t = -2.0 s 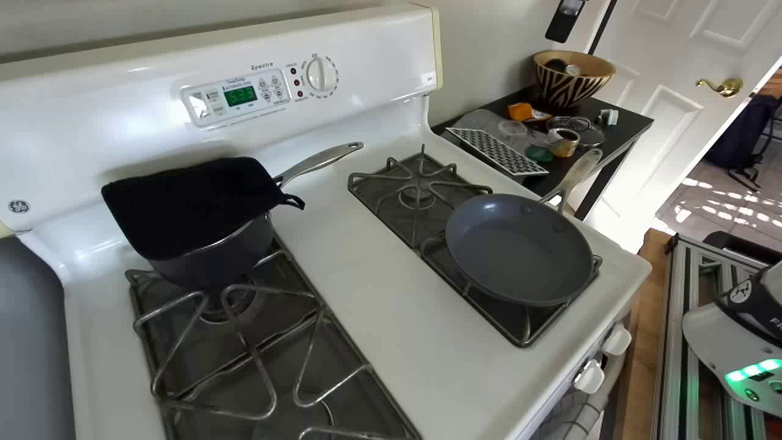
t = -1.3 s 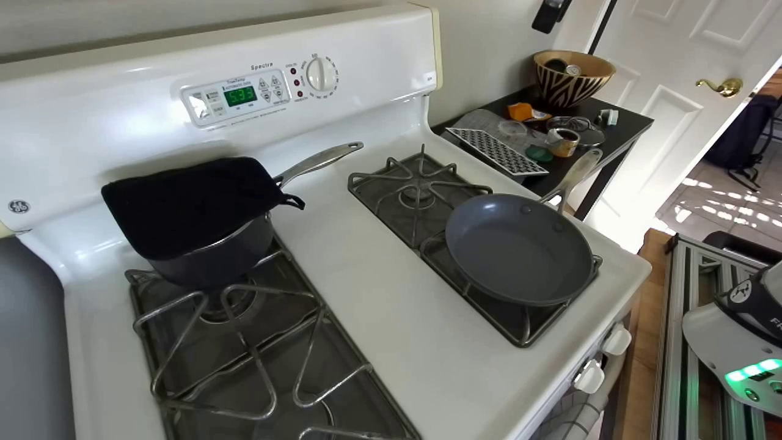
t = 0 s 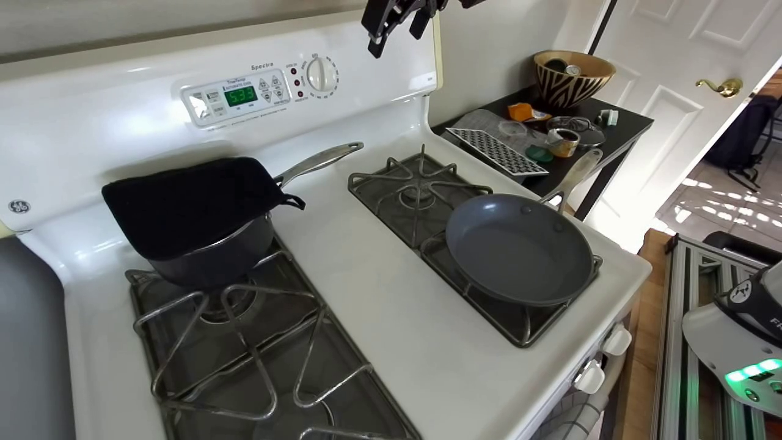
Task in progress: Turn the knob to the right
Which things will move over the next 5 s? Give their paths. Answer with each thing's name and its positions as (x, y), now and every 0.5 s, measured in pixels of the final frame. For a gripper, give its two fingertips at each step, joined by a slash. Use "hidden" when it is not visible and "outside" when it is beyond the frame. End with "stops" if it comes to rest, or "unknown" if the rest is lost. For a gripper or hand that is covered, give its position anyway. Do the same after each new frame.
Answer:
gripper: (413, 36)/(377, 55) (414, 33)/(378, 52) (414, 33)/(377, 52) (415, 28)/(377, 49) (399, 34)/(359, 54) (380, 55)/(339, 75) (364, 59)/(324, 81) (339, 67)/(314, 81) (328, 71)/(313, 78) (322, 73)/(320, 74) (322, 73)/(319, 74)

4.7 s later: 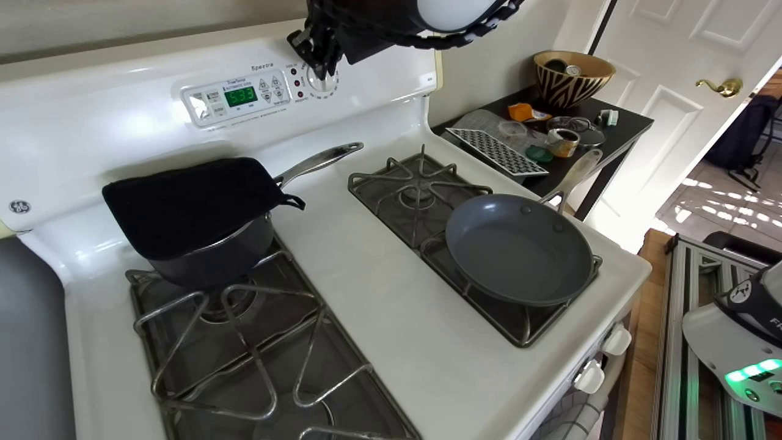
gripper: (322, 73)/(320, 74) (322, 74)/(319, 74) (323, 75)/(320, 75) (324, 75)/(321, 75) (324, 75)/(321, 75) (325, 75)/(322, 74) (326, 75)/(322, 74) (326, 76)/(323, 74) (326, 76)/(323, 74) (327, 77)/(314, 68) (339, 87)/(298, 56)

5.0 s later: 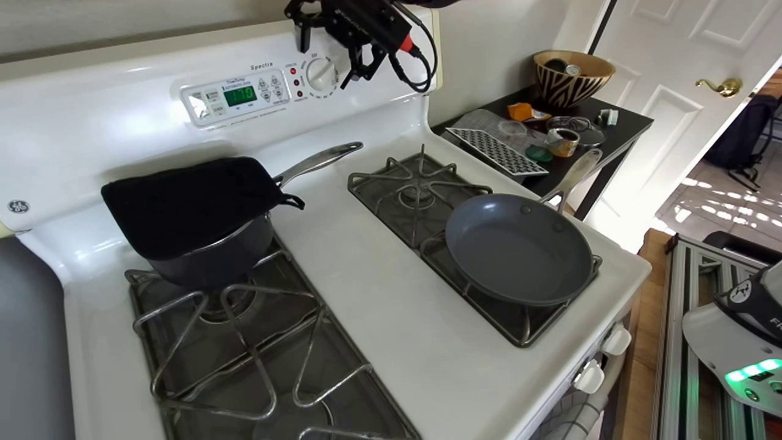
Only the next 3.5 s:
gripper: (339, 87)/(298, 56) (344, 76)/(292, 47) (359, 64)/(303, 50) (367, 34)/(315, 36) (362, 16)/(309, 23) (361, 3)/(307, 11) stops

